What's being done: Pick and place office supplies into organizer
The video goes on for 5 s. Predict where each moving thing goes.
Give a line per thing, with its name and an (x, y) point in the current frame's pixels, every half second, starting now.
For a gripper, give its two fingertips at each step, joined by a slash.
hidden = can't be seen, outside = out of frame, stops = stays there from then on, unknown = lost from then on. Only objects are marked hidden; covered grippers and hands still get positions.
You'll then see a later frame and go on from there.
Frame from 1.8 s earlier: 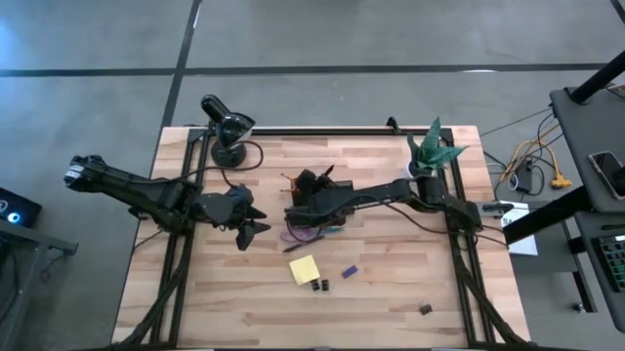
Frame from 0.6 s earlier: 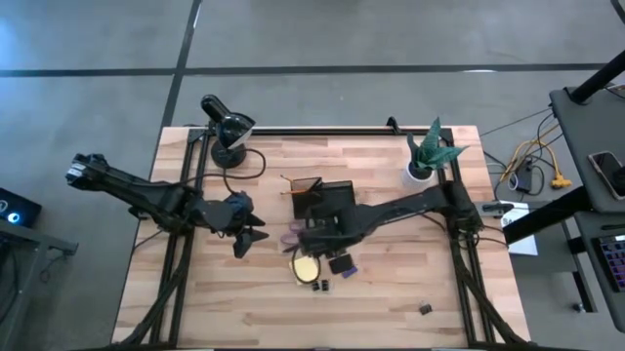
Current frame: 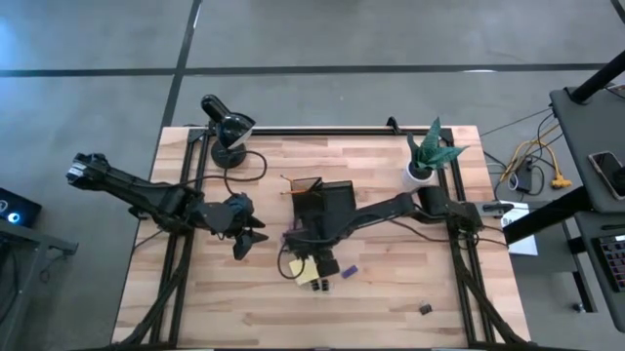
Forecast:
black pen: (304, 244) (304, 244) (304, 244) (304, 244) (304, 244) (304, 243) (304, 243) hidden hidden (303, 175) (311, 170)
robot's left gripper: (265, 226)/(268, 236) (264, 226)/(267, 236) (264, 226)/(267, 236) (263, 226)/(266, 236) (263, 226)/(266, 236) (263, 225)/(266, 235) (263, 225)/(266, 235) (263, 223)/(265, 233) (251, 199)/(253, 210) (237, 177)/(241, 189) (236, 171)/(240, 184)
robot's right gripper: (318, 254)/(315, 245) (317, 247)/(315, 238) (314, 247)/(312, 239) (313, 247)/(311, 239) (312, 247)/(310, 240) (307, 244)/(307, 241) (305, 245)/(305, 244) (277, 243)/(277, 242) (271, 210)/(271, 209) (306, 176)/(306, 176) (310, 172)/(310, 172)

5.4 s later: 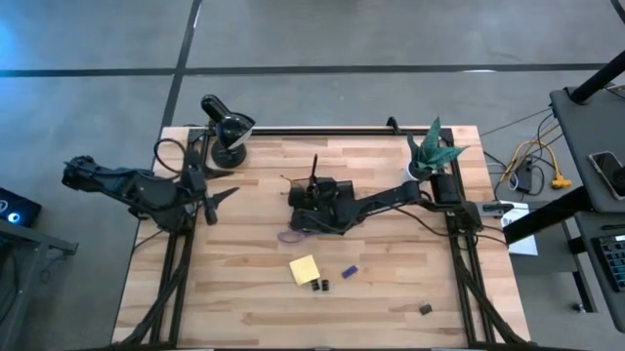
black pen: (312, 175) (304, 182) (309, 195) stops
robot's left gripper: (239, 177)/(243, 189) (242, 177)/(247, 190) (250, 179)/(255, 191) (253, 184)/(258, 195) (264, 210)/(268, 221) (268, 221)/(271, 230) (267, 224)/(271, 233) stops
robot's right gripper: (312, 176)/(312, 176) (303, 184)/(304, 184) (295, 190)/(304, 187) (324, 243)/(324, 233) (331, 278)/(334, 269) (338, 290)/(337, 280) (342, 288)/(341, 278) (337, 291)/(335, 280) (330, 293)/(329, 282) stops

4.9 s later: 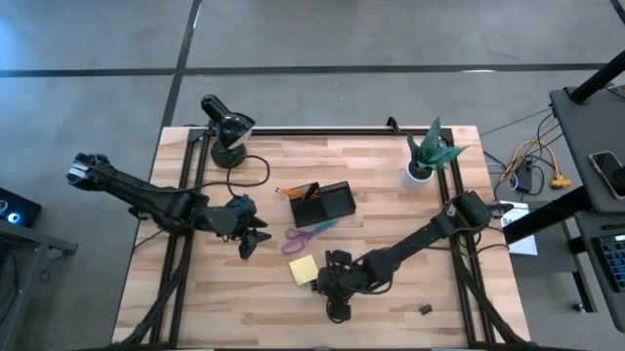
robot's right gripper: (325, 294)/(325, 285) (325, 292)/(326, 283) (325, 290)/(326, 284) (322, 281)/(322, 279) (313, 235)/(314, 235) (312, 216)/(312, 216) (313, 214)/(314, 213) (310, 234)/(315, 225) (327, 290)/(325, 278) (321, 298)/(317, 285) (314, 297)/(312, 284)

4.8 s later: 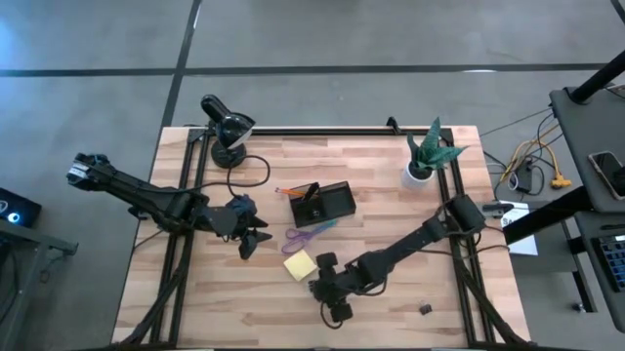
black binder clip: (312, 286) hidden hidden hidden hidden hidden hidden hidden hidden hidden (312, 302)
robot's right gripper: (319, 299)/(316, 287) (312, 294)/(311, 282) (308, 294)/(307, 282) (307, 296)/(307, 284) (306, 287)/(306, 276) (312, 278)/(313, 268) (308, 277)/(310, 266) (310, 278)/(311, 268) (313, 273)/(313, 270) (314, 249)/(314, 248) (316, 257)/(316, 257)

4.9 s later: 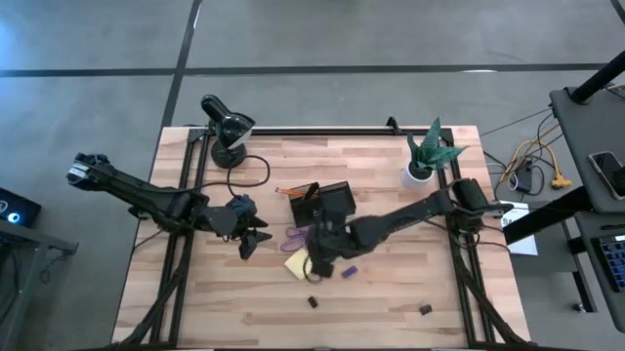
robot's right gripper: (315, 243)/(315, 243) (321, 292)/(319, 284) (321, 308)/(315, 295) (319, 308)/(314, 295) (318, 305)/(314, 296) (318, 303)/(315, 295) (317, 301)/(316, 297) (316, 299)/(315, 295) (315, 299)/(314, 295) stops

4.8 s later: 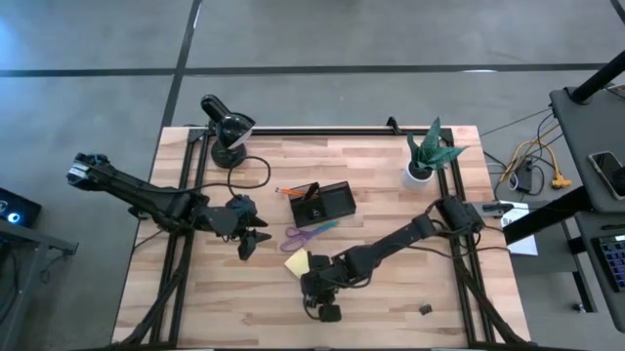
yellow sticky note pad: (301, 264) (299, 260) (297, 256) (305, 248) (330, 234) stops
robot's left gripper: (268, 226)/(271, 235) (268, 226)/(271, 236) (268, 225)/(271, 236) (268, 225)/(270, 235) (267, 226)/(270, 236) (267, 226)/(270, 236) (267, 223)/(270, 233) (267, 222)/(270, 232) (269, 223)/(272, 234) (281, 233)/(284, 243) (303, 247)/(305, 257)
robot's right gripper: (311, 301)/(311, 297) (311, 301)/(310, 298) (307, 287)/(307, 287) (301, 240)/(301, 240) (302, 224)/(302, 224) (310, 207)/(310, 207) (307, 213)/(308, 213) (308, 217)/(314, 210) (342, 247)/(344, 236) (344, 233)/(346, 224) (350, 226)/(350, 218)

